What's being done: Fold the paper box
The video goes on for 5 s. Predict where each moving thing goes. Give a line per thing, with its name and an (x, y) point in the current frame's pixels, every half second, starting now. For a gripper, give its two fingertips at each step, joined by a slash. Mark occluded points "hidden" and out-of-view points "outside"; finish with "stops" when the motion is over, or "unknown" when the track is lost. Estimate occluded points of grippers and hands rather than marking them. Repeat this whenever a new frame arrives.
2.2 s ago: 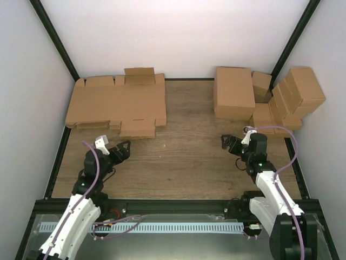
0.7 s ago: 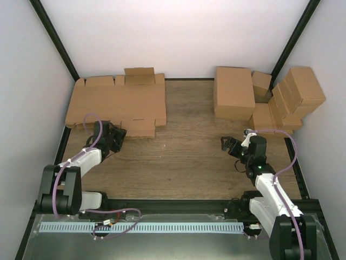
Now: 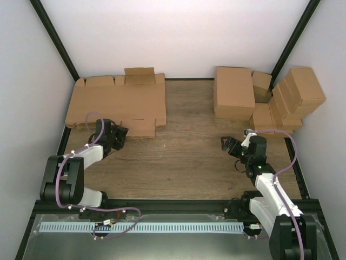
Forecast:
flat cardboard box blank: (120, 105) (119, 105) (113, 99) (108, 113) (132, 126) (137, 132) (138, 134) (139, 136) (136, 137) (146, 134) (161, 135)
robot's left gripper: (125, 137)/(127, 128) (126, 132)/(126, 132) (111, 118)/(111, 117) (106, 127)/(106, 127) (117, 152)/(117, 152) (121, 165)/(121, 165) (124, 171)/(124, 170) (125, 171)/(125, 170) (124, 172)/(125, 168) (104, 168)/(112, 152) (102, 158)/(117, 146)
robot's right gripper: (221, 138)/(236, 144) (221, 138)/(236, 144) (221, 138)/(236, 144) (220, 140)/(235, 147) (213, 140)/(224, 148) (205, 141)/(215, 151) (197, 148)/(205, 156) (180, 152)/(188, 160) (178, 150)/(179, 151) (183, 140)/(183, 140) (209, 151)/(209, 151)

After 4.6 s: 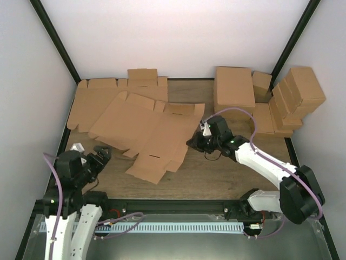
flat cardboard box blank: (150, 133) (166, 135) (172, 136) (171, 135) (170, 134) (167, 132) (159, 129) (157, 128) (154, 130) (150, 137) (151, 139)
robot's left gripper: (99, 163)/(110, 147) (103, 158)/(118, 146) (106, 150)/(120, 136) (117, 143)/(125, 130) (126, 137)/(130, 130) (125, 133)/(126, 133) (126, 148)/(127, 148) (126, 156)/(135, 145) (128, 140)/(140, 133) (131, 143)/(143, 138) (147, 151)/(162, 151)
robot's right gripper: (187, 143)/(187, 143) (212, 153)/(212, 153) (212, 152)/(212, 152) (211, 151)/(211, 151) (210, 151)/(211, 151) (208, 147)/(208, 147) (202, 125)/(202, 125) (197, 121)/(197, 121) (186, 123)/(187, 123) (183, 137)/(187, 137) (185, 144)/(191, 145)

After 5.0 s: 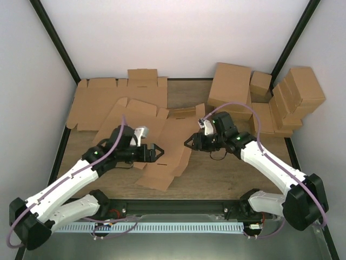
flat cardboard box blank: (151, 139) (149, 138) (148, 138) (146, 137) (144, 136) (148, 134) (155, 126) (153, 123) (152, 123) stops
robot's left gripper: (149, 152)/(164, 152) (170, 156)/(186, 162) (174, 153)/(191, 159) (175, 154)/(183, 158) (173, 153)/(174, 153) (177, 147)/(177, 147) (172, 123)/(172, 122) (160, 108)/(160, 108) (161, 108)/(161, 107) (163, 103)/(163, 103) (162, 103)/(163, 103)
robot's right gripper: (184, 144)/(191, 145) (182, 142)/(188, 144) (181, 142)/(187, 144) (181, 142)/(187, 144) (187, 139)/(194, 141) (197, 133)/(205, 134) (201, 134)/(211, 136) (200, 132)/(215, 128) (191, 142)/(204, 129) (175, 160)/(188, 143) (180, 146)/(187, 141)

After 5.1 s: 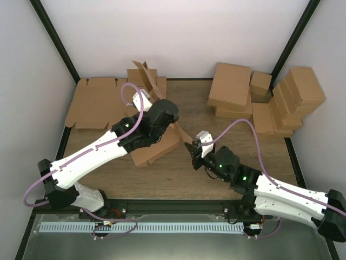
flat cardboard box blank: (151, 120) (150, 121) (153, 114) (137, 127) (135, 126) (144, 128) (143, 133) (134, 125) (144, 147) (145, 152) (145, 154)
robot's left gripper: (161, 102)/(162, 102) (143, 107)/(161, 97) (114, 91)/(139, 89) (86, 74)/(109, 77) (122, 88)/(146, 93) (123, 67)/(148, 75) (114, 76)/(139, 85) (40, 72)/(64, 91) (77, 70)/(101, 82) (116, 87)/(141, 94) (129, 99)/(147, 116)
robot's right gripper: (185, 143)/(186, 142) (189, 144)/(189, 144) (196, 127)/(196, 127) (187, 137)/(187, 137) (188, 127)/(189, 127) (193, 109)/(193, 109) (188, 110)/(188, 110) (210, 108)/(210, 108) (202, 111)/(202, 110) (187, 125)/(187, 125) (186, 129)/(186, 129)

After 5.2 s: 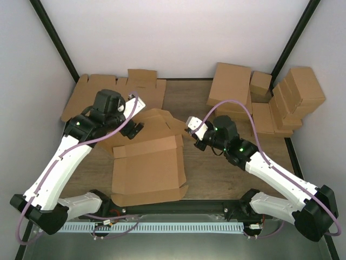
flat cardboard box blank: (145, 155) (143, 157) (141, 160) (141, 161) (147, 155) (155, 152) (155, 160) (154, 163) stops
robot's left gripper: (127, 106)/(142, 124) (130, 110)/(139, 121) (137, 121)/(138, 122) (143, 124)/(143, 124) (145, 116)/(145, 116) (149, 102)/(150, 102) (151, 121)/(152, 122) (150, 124)/(151, 125) (151, 125)/(153, 126) (153, 127)/(156, 128) (151, 126)/(158, 129)
robot's right gripper: (186, 129)/(186, 129) (184, 130)/(185, 130) (185, 134)/(185, 133) (188, 140)/(193, 134) (189, 143)/(203, 134) (187, 144)/(202, 138) (187, 151)/(198, 147) (181, 156)/(189, 154) (185, 158)/(190, 158) (188, 162)/(189, 161) (190, 162)/(190, 162)

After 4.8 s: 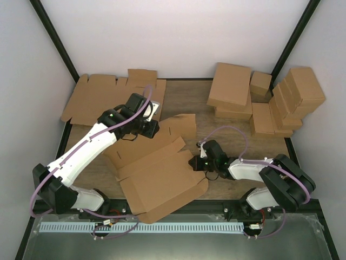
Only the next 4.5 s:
robot's left gripper: (152, 126)/(158, 129) (149, 130)/(157, 134) (148, 131)/(156, 135) (148, 133)/(155, 136) (143, 130)/(151, 133) (111, 116)/(131, 113) (108, 115)/(126, 111) (118, 111)/(132, 110) (130, 116)/(138, 116) (135, 119)/(137, 119)
robot's right gripper: (189, 162)/(190, 162) (189, 162)/(189, 162) (190, 162)/(190, 162) (189, 156)/(189, 156) (183, 152)/(185, 152) (181, 166)/(182, 166) (188, 171)/(188, 171) (191, 170)/(191, 170) (189, 171)/(189, 171) (187, 171)/(187, 171)

